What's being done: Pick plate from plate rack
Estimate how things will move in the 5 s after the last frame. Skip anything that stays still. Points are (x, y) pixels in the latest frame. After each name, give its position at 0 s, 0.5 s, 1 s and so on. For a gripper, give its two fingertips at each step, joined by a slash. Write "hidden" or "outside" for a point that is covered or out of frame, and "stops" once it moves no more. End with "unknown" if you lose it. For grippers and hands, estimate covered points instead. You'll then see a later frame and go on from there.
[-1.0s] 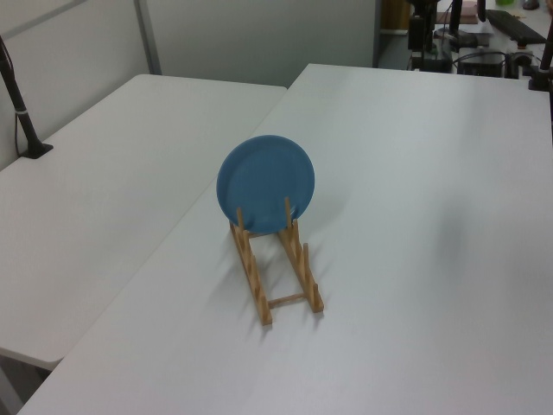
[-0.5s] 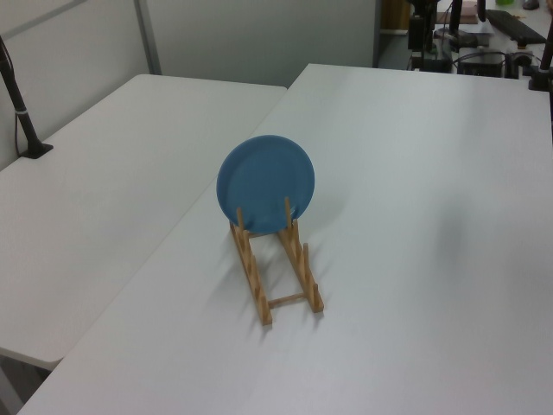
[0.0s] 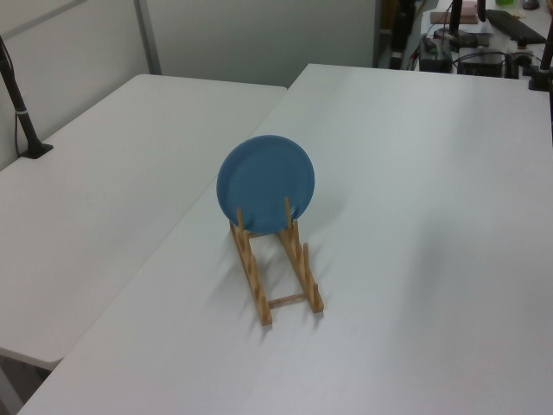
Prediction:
blue plate: (265, 184) (265, 184) (265, 184) (267, 184) (271, 182) (269, 167) (277, 136) (307, 115) (368, 134) (417, 175) (433, 200)
gripper: (401, 51)/(396, 70) (350, 71)/(336, 96) (316, 136)/(308, 153) (309, 146)/(300, 163) (305, 151)/(302, 156) (301, 139)/(300, 141) (305, 96)/(304, 97) (331, 84)/(330, 85) (376, 104)/(376, 105) (413, 152)/(413, 153) (423, 177)/(424, 178)

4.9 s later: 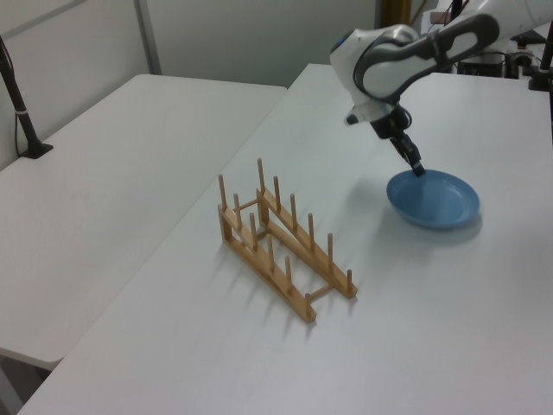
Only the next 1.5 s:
gripper: (421, 174)/(422, 174) (420, 176)/(424, 180) (400, 139)/(406, 155) (403, 79)/(402, 99)

